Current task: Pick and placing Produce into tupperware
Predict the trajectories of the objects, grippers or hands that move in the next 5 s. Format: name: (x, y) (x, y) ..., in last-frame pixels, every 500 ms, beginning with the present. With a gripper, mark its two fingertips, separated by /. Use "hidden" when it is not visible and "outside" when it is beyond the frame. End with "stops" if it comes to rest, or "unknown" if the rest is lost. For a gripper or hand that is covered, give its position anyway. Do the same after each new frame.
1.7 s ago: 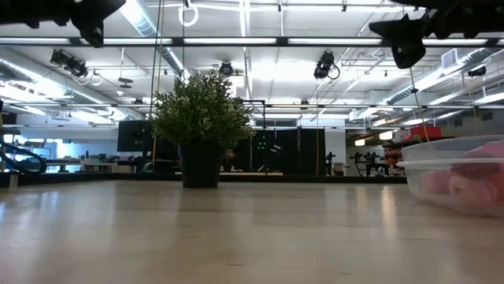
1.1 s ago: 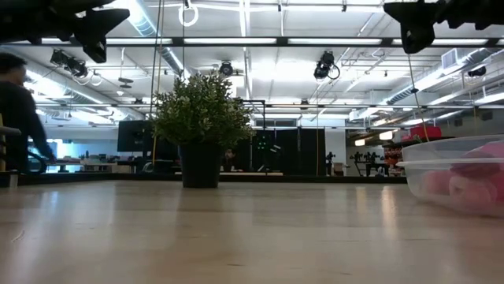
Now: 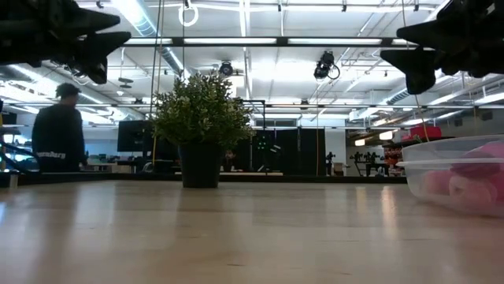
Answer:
robot's left gripper: (130, 35)/(120, 21) (130, 42)/(120, 28) (129, 63)/(120, 51) (124, 90)/(115, 80) (125, 90)/(115, 80) (126, 85)/(117, 75) stops
robot's right gripper: (398, 32)/(381, 53) (391, 38)/(379, 55) (386, 68)/(378, 81) (392, 107)/(386, 118) (408, 114)/(395, 126) stops

